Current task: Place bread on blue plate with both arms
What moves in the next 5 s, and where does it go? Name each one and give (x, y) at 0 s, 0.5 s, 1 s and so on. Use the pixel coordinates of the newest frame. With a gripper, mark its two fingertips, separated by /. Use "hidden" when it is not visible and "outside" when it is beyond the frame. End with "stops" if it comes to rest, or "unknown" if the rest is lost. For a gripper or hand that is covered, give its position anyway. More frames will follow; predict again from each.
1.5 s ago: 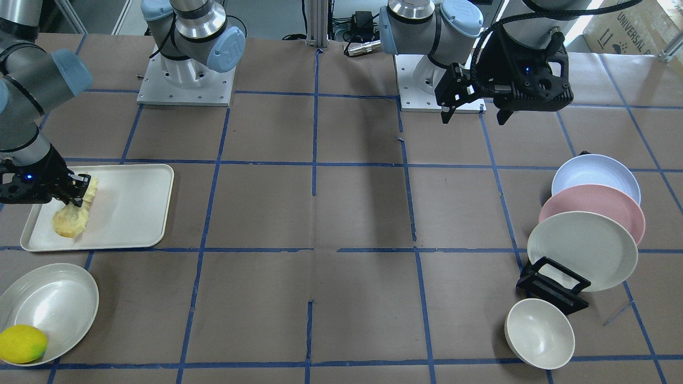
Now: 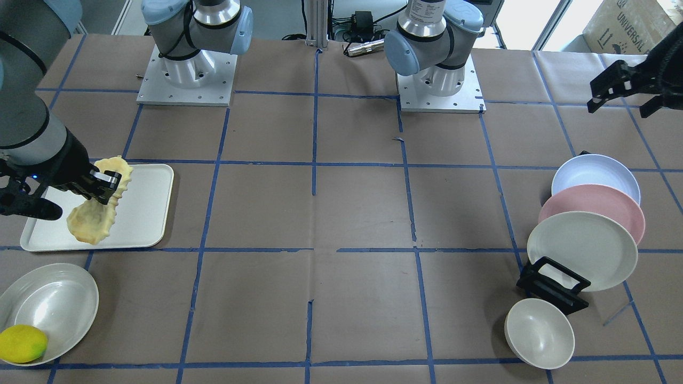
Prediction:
yellow bread: (99, 201) (117, 196) (135, 190) (153, 186) stops
blue plate: (596, 187) (596, 187) (596, 187) (595, 187) (595, 185) (595, 183) (595, 173) (597, 145) (575, 134) (524, 144) (473, 155)
robot's left gripper: (640, 114)/(592, 110) (675, 128)/(638, 118) (672, 172)/(644, 159) (650, 198)/(626, 186) (637, 205)/(616, 193) (627, 201)/(618, 196) (634, 193)/(632, 192) (638, 159)/(636, 158) (630, 137)/(628, 136) (595, 137)/(592, 137) (533, 148)/(530, 147)
robot's right gripper: (105, 199)/(95, 197) (153, 199)/(145, 197) (159, 188)/(150, 185) stops

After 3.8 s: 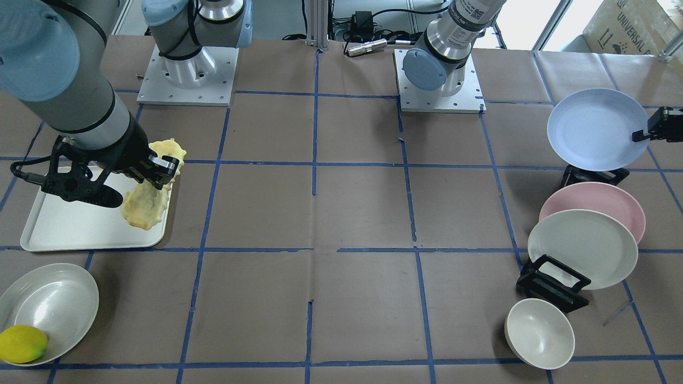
yellow bread: (154, 185) (154, 185) (155, 185) (156, 186) (156, 186) (163, 190) (212, 217) (261, 244) (292, 261) (299, 264) (307, 268)
blue plate: (598, 129) (546, 140) (495, 151) (443, 162) (378, 199) (321, 233) (319, 244) (317, 254) (316, 260) stops
robot's left gripper: (635, 139)/(633, 138) (615, 138)/(613, 137) (564, 140)/(561, 139) (486, 164)/(484, 164) (409, 204)/(406, 204) (359, 232)/(356, 232) (369, 248)/(347, 248) (448, 199)/(407, 198) (505, 135)/(457, 133) (493, 130)/(444, 128) (492, 142)/(440, 140)
robot's right gripper: (160, 184)/(147, 181) (162, 184)/(148, 181) (163, 185)/(149, 182) (163, 185)/(149, 182) (163, 186)/(148, 182) (164, 186)/(150, 183) (189, 199)/(175, 196) (272, 238)/(256, 236) (307, 261)/(290, 258) (327, 272)/(287, 266) (319, 276)/(274, 272)

